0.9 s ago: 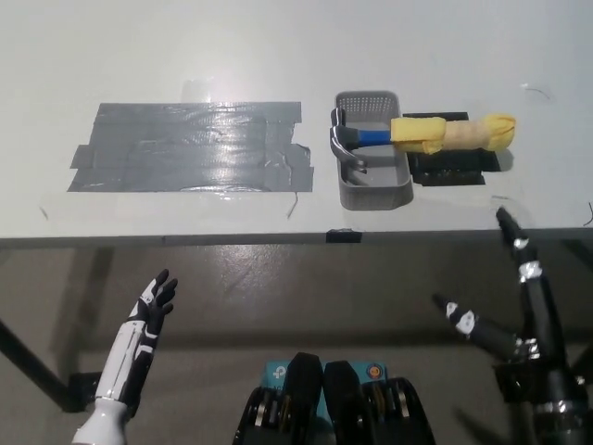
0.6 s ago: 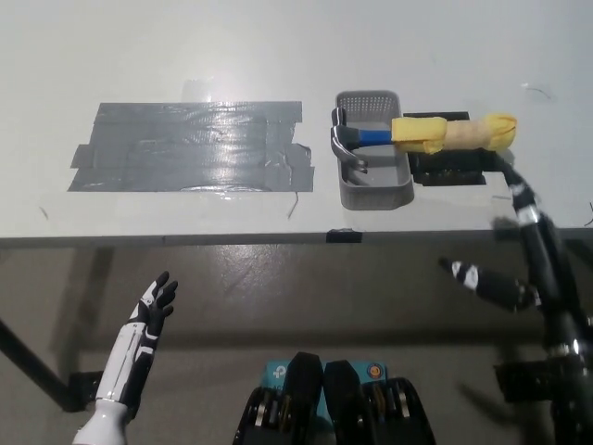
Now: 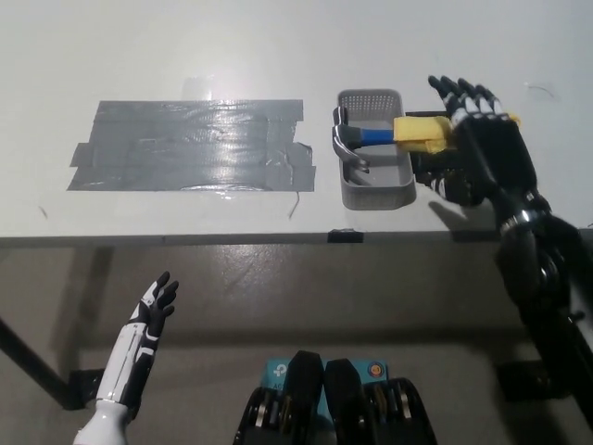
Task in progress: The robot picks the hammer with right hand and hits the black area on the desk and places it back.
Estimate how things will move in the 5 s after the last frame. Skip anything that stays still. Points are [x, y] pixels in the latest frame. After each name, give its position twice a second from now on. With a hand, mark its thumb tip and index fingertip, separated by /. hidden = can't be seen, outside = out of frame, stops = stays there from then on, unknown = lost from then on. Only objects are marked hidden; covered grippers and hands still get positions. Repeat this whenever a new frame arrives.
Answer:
claw hammer with yellow-wrapped blue handle: [424, 135] [424, 135] [424, 135] [424, 135] [424, 135] [429, 138] [435, 123] [452, 87] [491, 54] [541, 97] [545, 125]
left robot hand: [158, 309]/[167, 273] [158, 308]/[168, 272] [160, 309]/[168, 272] [160, 309]/[169, 272] [161, 309]/[169, 271] [161, 309]/[169, 271] [161, 307]/[169, 268] [161, 307]/[169, 266] [163, 307]/[170, 267] [159, 307]/[166, 267] [150, 303]/[156, 262]
right robot hand: [418, 177]/[431, 79] [441, 178]/[440, 90] [434, 174]/[426, 88] [432, 168]/[423, 83] [433, 165]/[425, 82] [444, 165]/[439, 115] [447, 156]/[438, 99] [453, 126]/[457, 67] [485, 95]/[499, 27] [547, 133]/[558, 82] [554, 163]/[565, 112]

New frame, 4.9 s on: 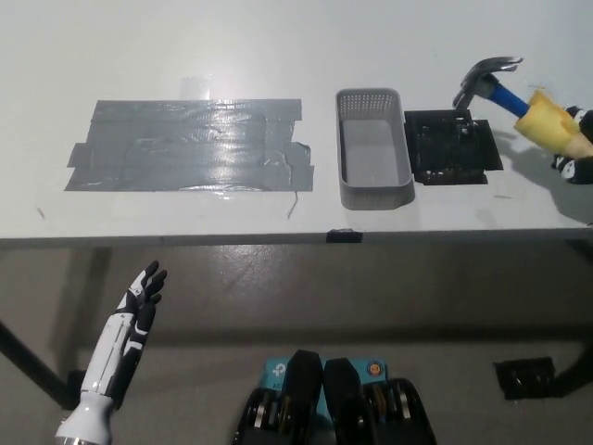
claw hammer with yellow-wrapped blue handle: [547, 122] [536, 134] hidden [541, 108] [531, 144] [540, 121] [515, 138] stops
left robot hand: [150, 303]/[156, 262] [150, 302]/[156, 261] [149, 301]/[156, 258] [149, 300]/[155, 257] [148, 300]/[153, 256] [147, 300]/[152, 257] [146, 300]/[152, 257] [146, 300]/[151, 256] [147, 298]/[152, 253] [150, 284]/[156, 241] [157, 283]/[164, 240]
right robot hand: [556, 161]/[568, 110] [545, 171]/[553, 121] outside [549, 151]/[563, 99] [546, 180]/[547, 132] [559, 155]/[550, 105] [528, 172]/[521, 114] [522, 130]/[536, 53] [516, 88]/[564, 5] [465, 167]/[531, 78] [409, 320]/[464, 215]

